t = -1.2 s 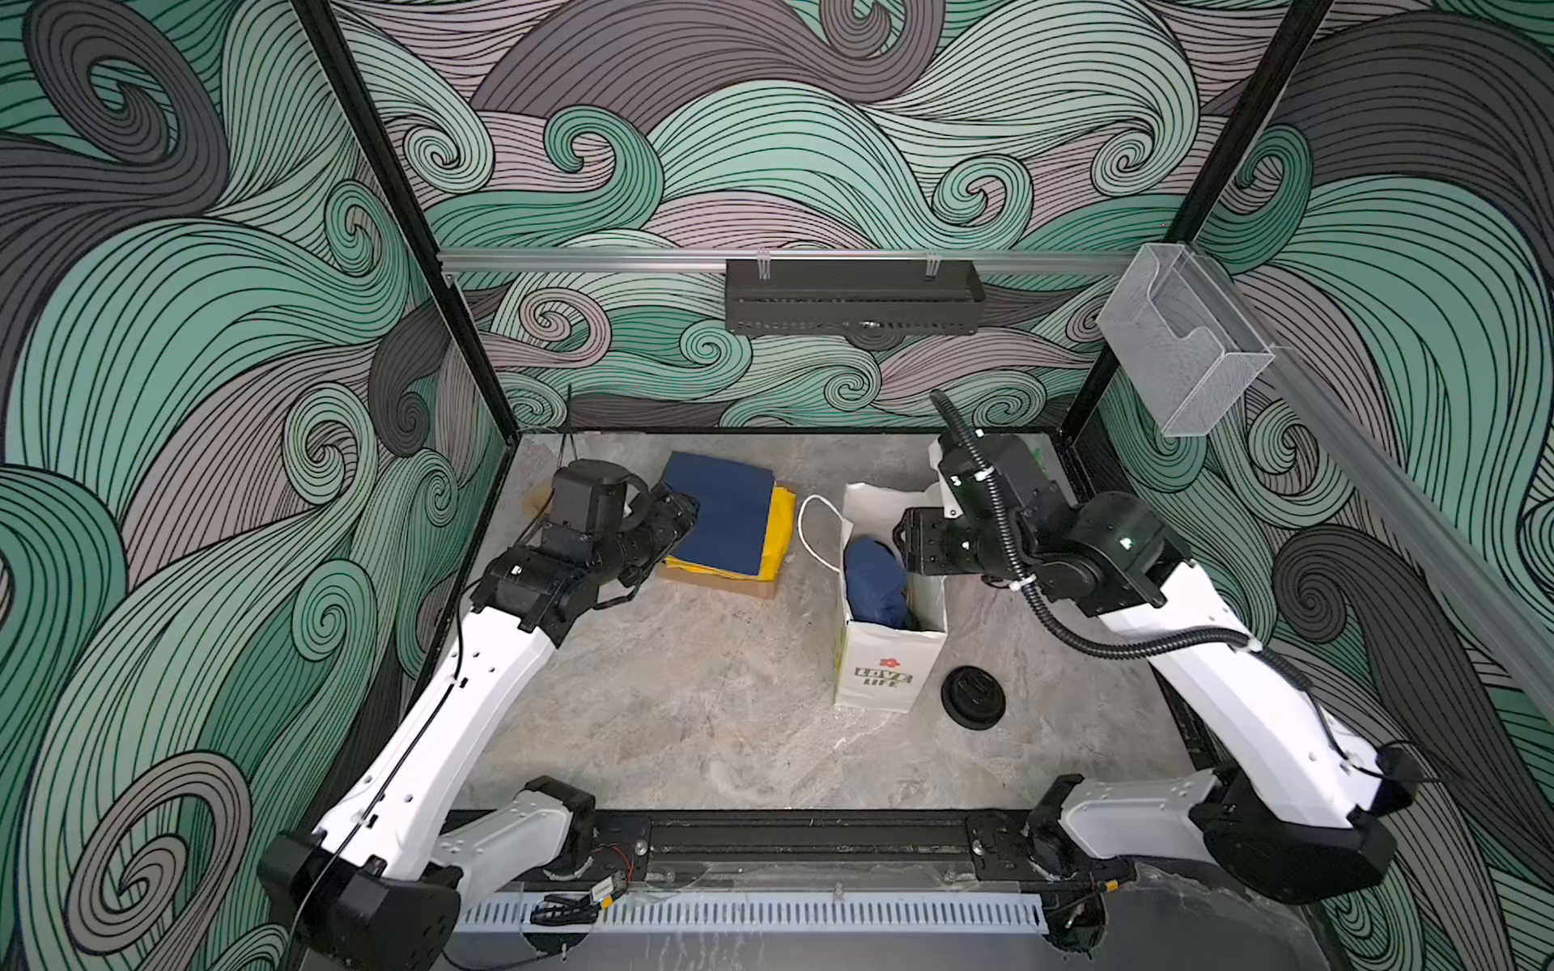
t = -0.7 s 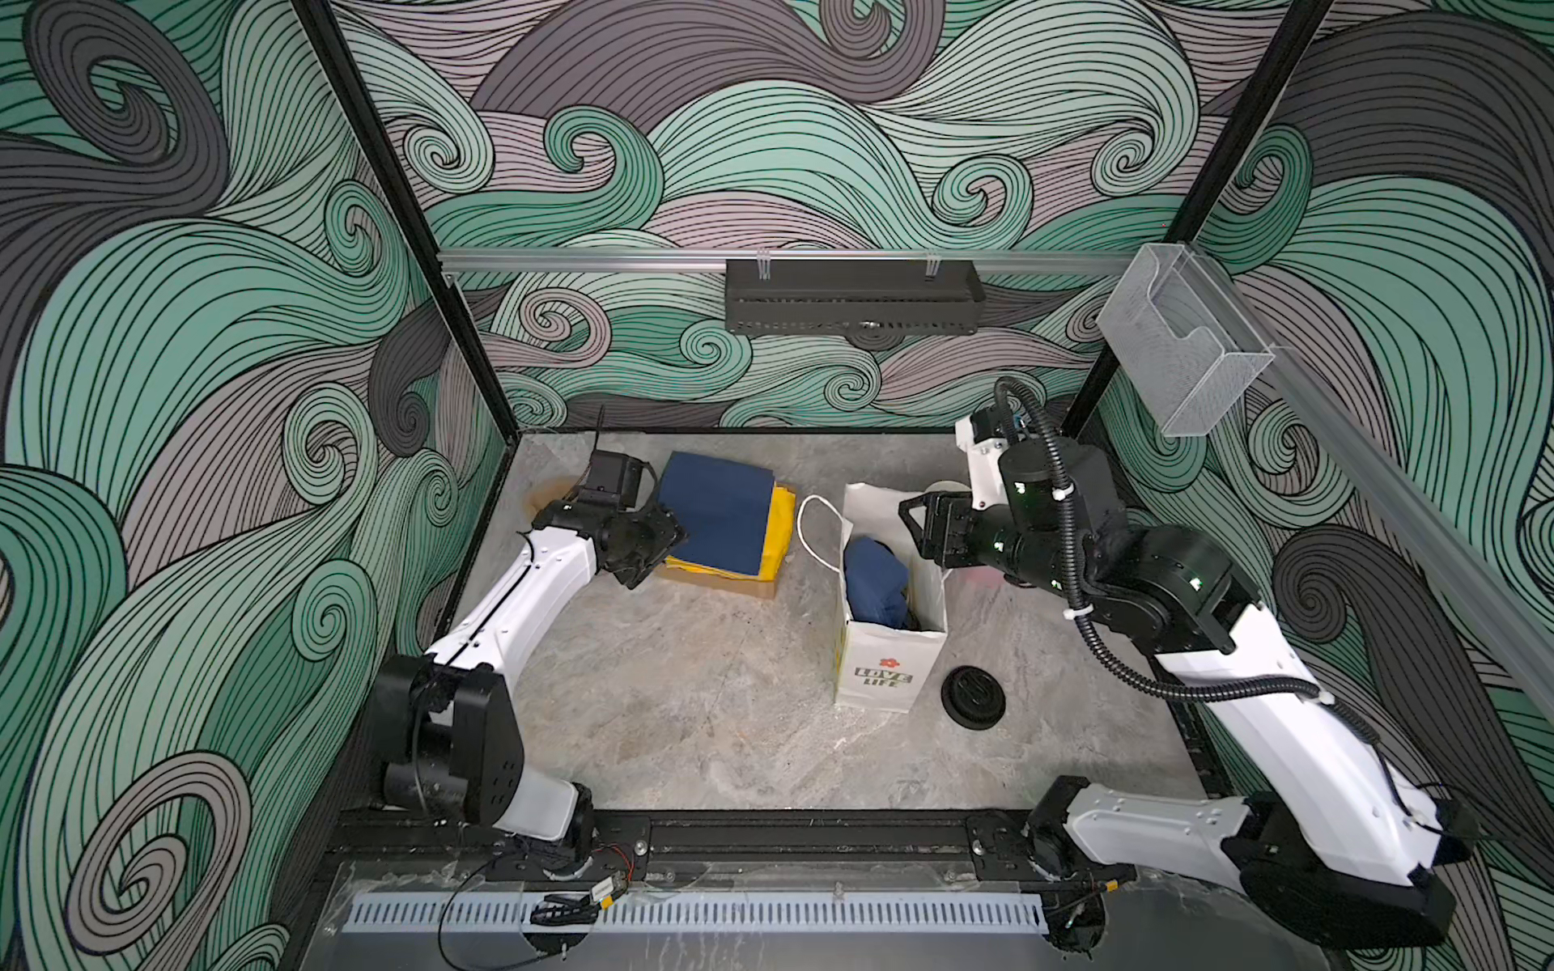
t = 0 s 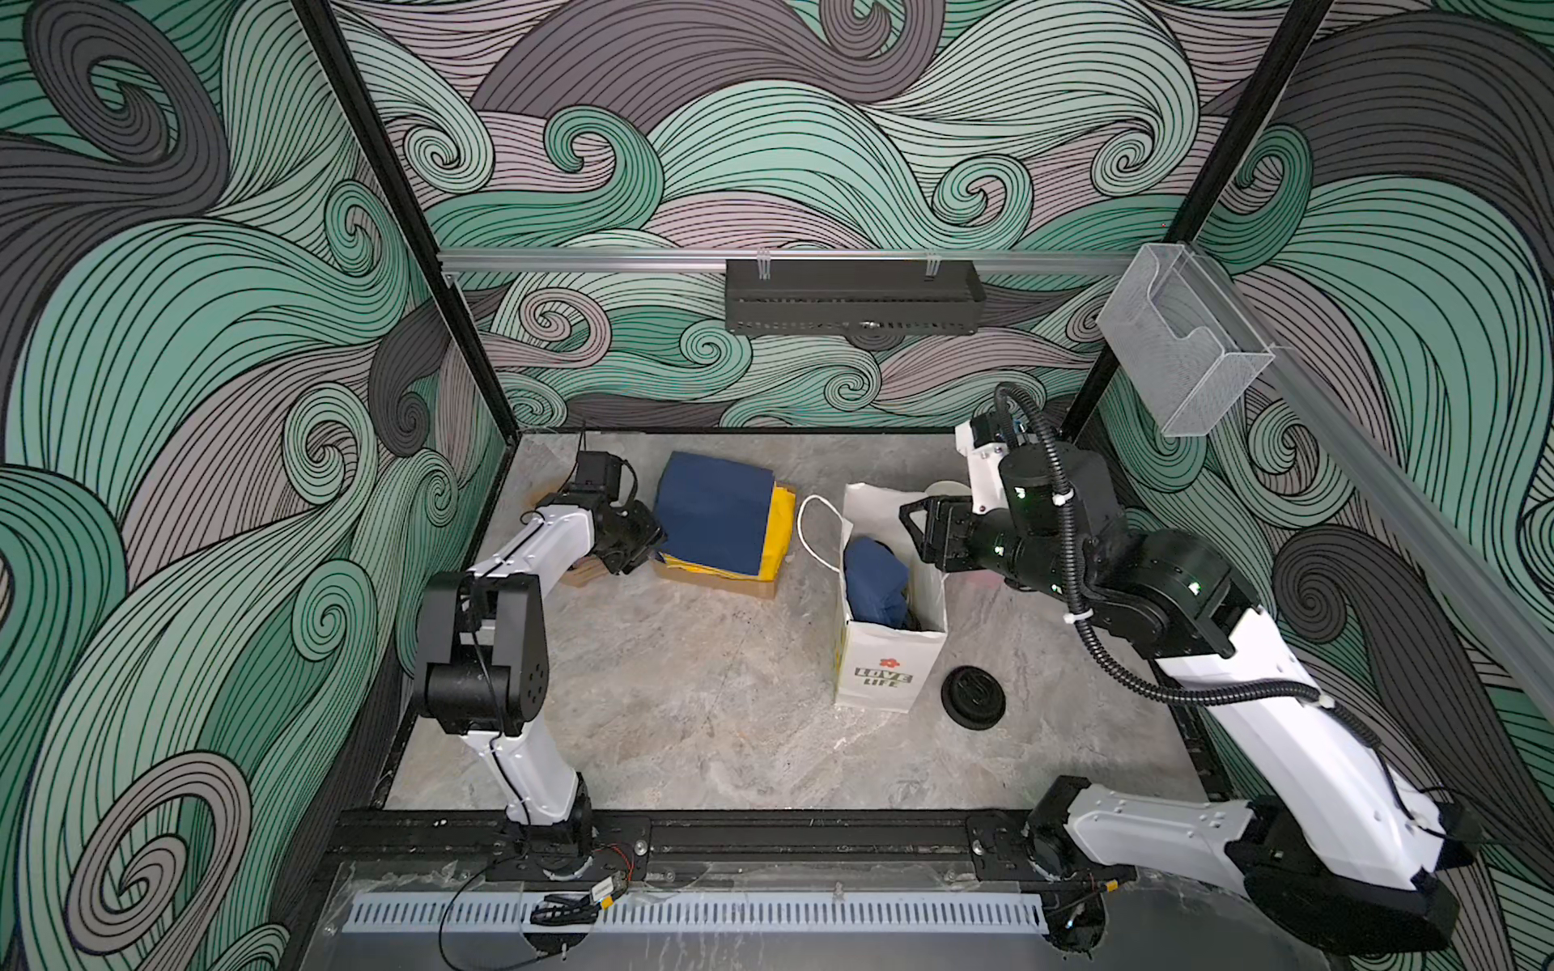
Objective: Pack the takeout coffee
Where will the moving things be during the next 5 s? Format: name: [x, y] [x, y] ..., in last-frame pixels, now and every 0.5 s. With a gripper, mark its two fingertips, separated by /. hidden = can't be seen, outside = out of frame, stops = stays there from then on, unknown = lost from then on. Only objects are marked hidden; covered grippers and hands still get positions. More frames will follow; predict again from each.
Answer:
navy blue napkin: [716, 512] [716, 512] [716, 512] [703, 508] [669, 517] [673, 543] [686, 570] [738, 531] [759, 525] [739, 562] [729, 575]
robot's left gripper: [648, 557]/[667, 538] [655, 534]/[667, 523] [665, 531]/[666, 529] [664, 476]/[665, 475] [644, 467]/[645, 465] [650, 513]/[651, 511] [649, 531]/[650, 529] [606, 498]/[638, 455] [683, 525]/[723, 576] [715, 533]/[749, 611] [728, 549]/[745, 586]
robot's right gripper: [901, 512]/[939, 511] [903, 512]/[941, 511] [904, 511]/[941, 510] [906, 496]/[946, 491] [758, 522]/[789, 492] [682, 561]/[709, 525] [659, 563]/[666, 552] [696, 540]/[697, 540] [763, 495]/[764, 495] [715, 536]/[716, 536] [696, 547]/[697, 547]

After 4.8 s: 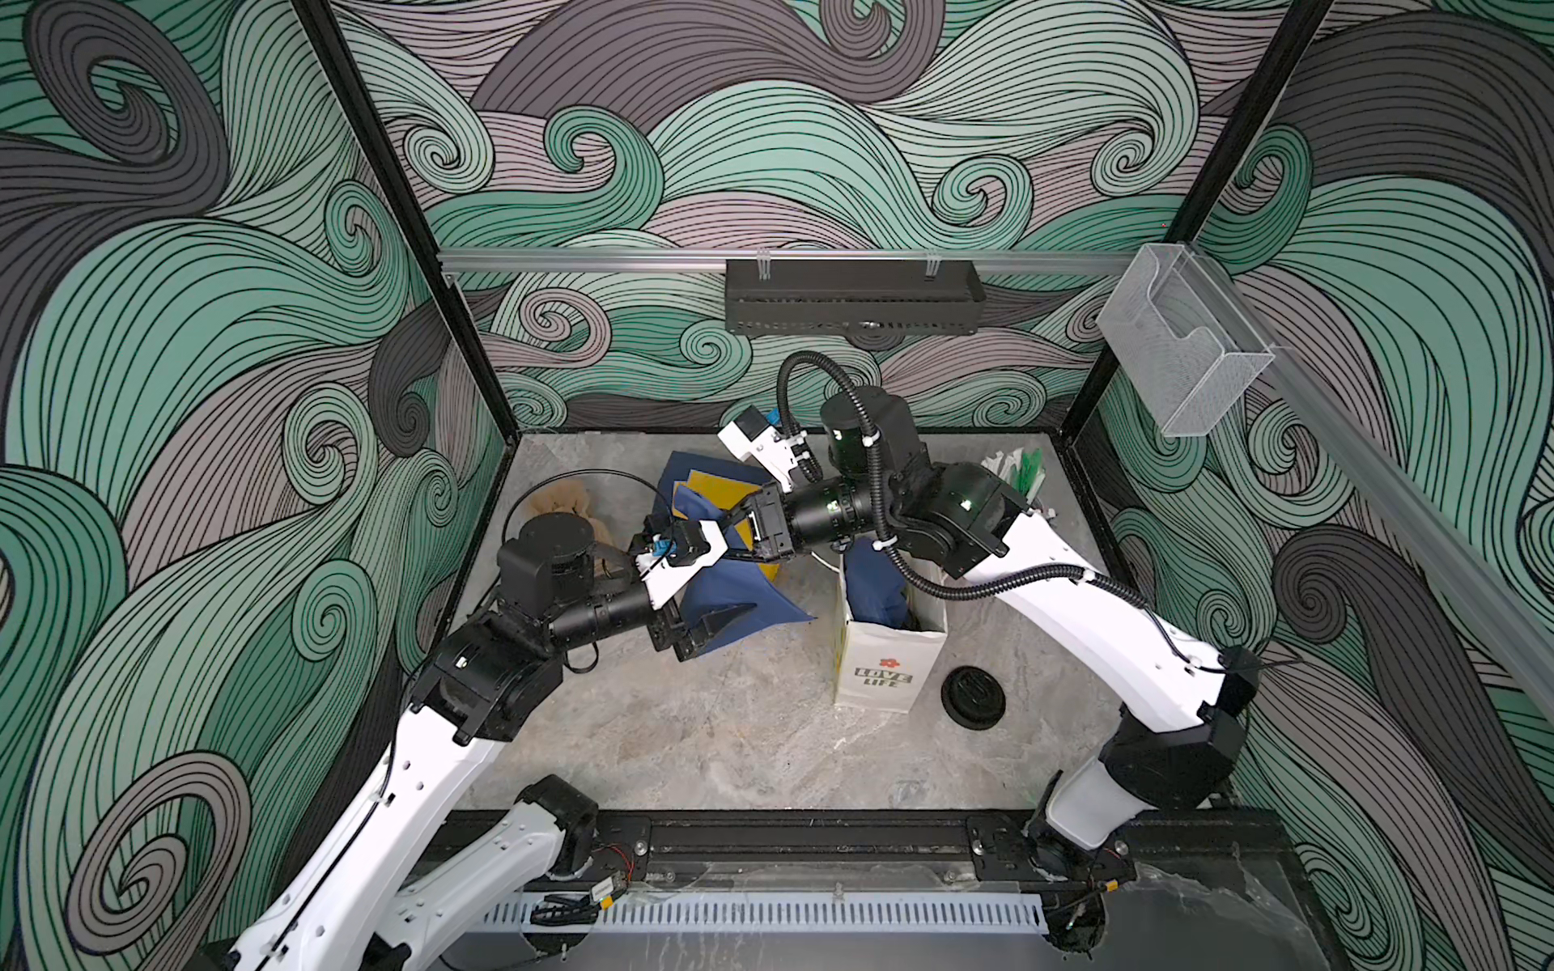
navy blue napkin: [733, 578] [724, 570] [760, 587] [762, 592] [844, 544] [889, 531] [881, 564] [881, 577] [883, 574] [887, 561] [889, 561]
robot's left gripper: [720, 532]/[753, 605] [733, 570]/[734, 572] [764, 568]/[765, 569] [767, 581]/[767, 583] [757, 552]/[772, 580] [711, 509]/[751, 529] [686, 509]/[729, 520] [664, 521]/[710, 522] [651, 528]/[698, 522] [634, 523]/[684, 512] [551, 582]/[601, 560]
robot's right gripper: [696, 547]/[697, 547] [718, 540]/[735, 535] [783, 587]/[814, 542] [786, 610]/[819, 566] [795, 588]/[796, 587] [931, 544]/[932, 543] [878, 564]/[879, 563] [896, 599]/[897, 599] [879, 592]/[917, 585] [913, 531]/[967, 527] [1072, 618]/[1143, 641]

